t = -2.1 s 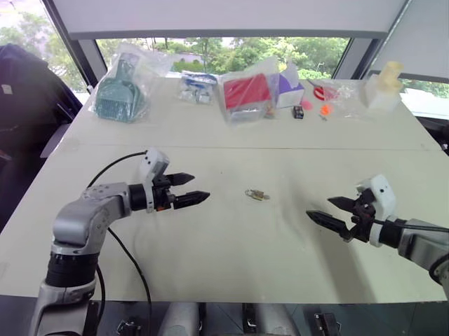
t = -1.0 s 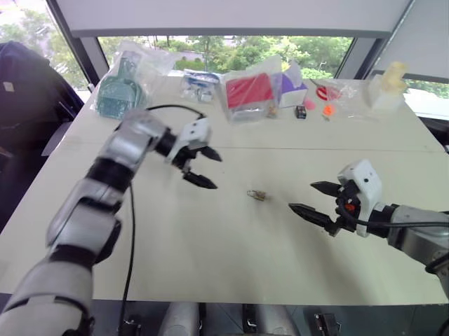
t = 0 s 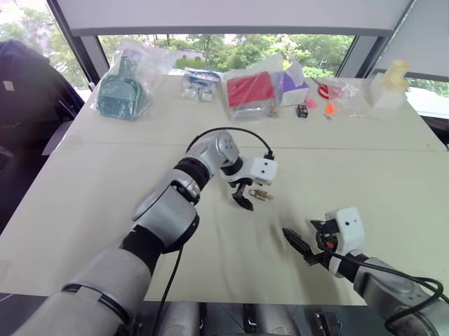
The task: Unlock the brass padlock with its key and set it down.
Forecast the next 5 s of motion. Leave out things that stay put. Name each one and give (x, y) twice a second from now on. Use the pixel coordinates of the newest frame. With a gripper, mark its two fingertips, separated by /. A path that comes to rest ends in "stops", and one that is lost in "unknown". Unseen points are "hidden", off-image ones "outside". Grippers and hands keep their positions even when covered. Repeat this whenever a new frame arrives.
brass padlock: (258, 195) (259, 197) (249, 171) (239, 149) (252, 151) (248, 156) (247, 154) (251, 143) (255, 136) (252, 131) (251, 133)
small padlock key: (269, 197) (269, 202) (260, 171) (251, 148) (265, 149) (261, 155) (260, 154) (264, 144) (267, 137) (264, 132) (264, 135)
left gripper: (264, 186)/(253, 211) (267, 195)/(265, 206) (256, 168)/(255, 176) (247, 144)/(245, 156) (262, 144)/(258, 159) (257, 148)/(255, 163) (256, 147)/(253, 162) (261, 136)/(258, 151) (265, 128)/(261, 143) (261, 124)/(258, 138) (261, 126)/(258, 141)
right gripper: (282, 228)/(309, 221) (283, 227)/(311, 220) (289, 192)/(315, 186) (268, 155)/(287, 150) (256, 159)/(273, 154) (257, 158)/(265, 155) (257, 155)/(261, 153) (260, 137)/(264, 141) (272, 129)/(275, 137) (280, 142)/(288, 142) (260, 149)/(283, 144)

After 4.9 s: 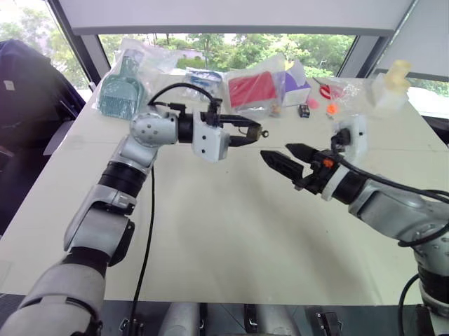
brass padlock: (251, 132) (253, 136) (253, 135) (254, 131) (253, 124) (254, 125) (255, 129) (256, 133) (257, 135) (260, 134) (271, 131)
small padlock key: (264, 134) (266, 138) (266, 137) (266, 132) (266, 126) (268, 126) (269, 131) (270, 137) (271, 140) (274, 141) (284, 137)
left gripper: (261, 125)/(257, 140) (263, 128)/(259, 144) (264, 128)/(259, 143) (264, 122)/(260, 138) (263, 116)/(258, 131) (264, 116)/(260, 131) (265, 121)/(260, 136) (267, 122)/(260, 143) (269, 117)/(260, 146) (260, 102)/(256, 144) (239, 100)/(249, 127)
right gripper: (260, 151)/(285, 145) (261, 139)/(275, 138) (262, 137)/(268, 137) (263, 130)/(266, 131) (263, 123)/(266, 125) (275, 127)/(279, 131) (262, 138)/(279, 139) (257, 138)/(273, 137) (254, 138)/(266, 137) (256, 137)/(266, 136) (266, 134)/(276, 132)

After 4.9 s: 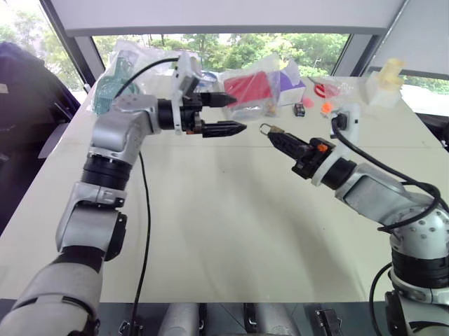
brass padlock: (272, 131) (265, 131) (270, 129) (266, 130) (261, 131) (258, 131) (260, 132) (256, 136) (255, 132) (254, 130) (250, 134)
small padlock key: (286, 137) (279, 138) (284, 136) (280, 137) (275, 138) (272, 139) (273, 140) (270, 143) (269, 140) (268, 139) (264, 144)
left gripper: (237, 99)/(247, 127) (247, 102)/(257, 127) (237, 113)/(246, 138) (245, 107)/(255, 131) (246, 104)/(256, 128) (245, 102)/(255, 128) (248, 101)/(257, 130) (249, 105)/(256, 135) (247, 115)/(252, 143) (246, 111)/(252, 138) (244, 103)/(252, 130)
right gripper: (267, 134)/(278, 132) (259, 135)/(270, 133) (265, 132)/(276, 131) (260, 133)/(272, 132) (255, 135)/(267, 133) (252, 136)/(263, 133) (253, 137)/(265, 135) (250, 140)/(261, 138) (249, 137)/(260, 135) (248, 136)/(260, 134) (244, 141)/(256, 139)

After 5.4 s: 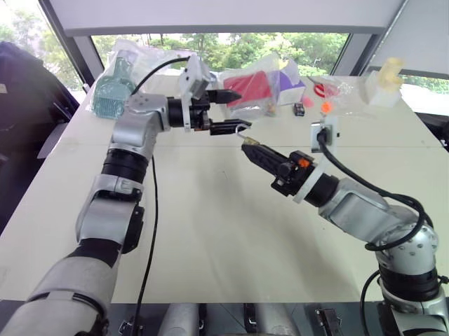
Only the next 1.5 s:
brass padlock: (248, 137) (257, 156) (265, 178) (269, 186)
small padlock key: (260, 148) (268, 165) (274, 184) (277, 190)
left gripper: (242, 97)/(252, 124) (228, 132)/(238, 158) (219, 166)/(228, 192) (222, 168)/(233, 193)
right gripper: (241, 146)/(253, 144) (251, 162)/(261, 160) (259, 180)/(267, 179) (259, 188)/(267, 186)

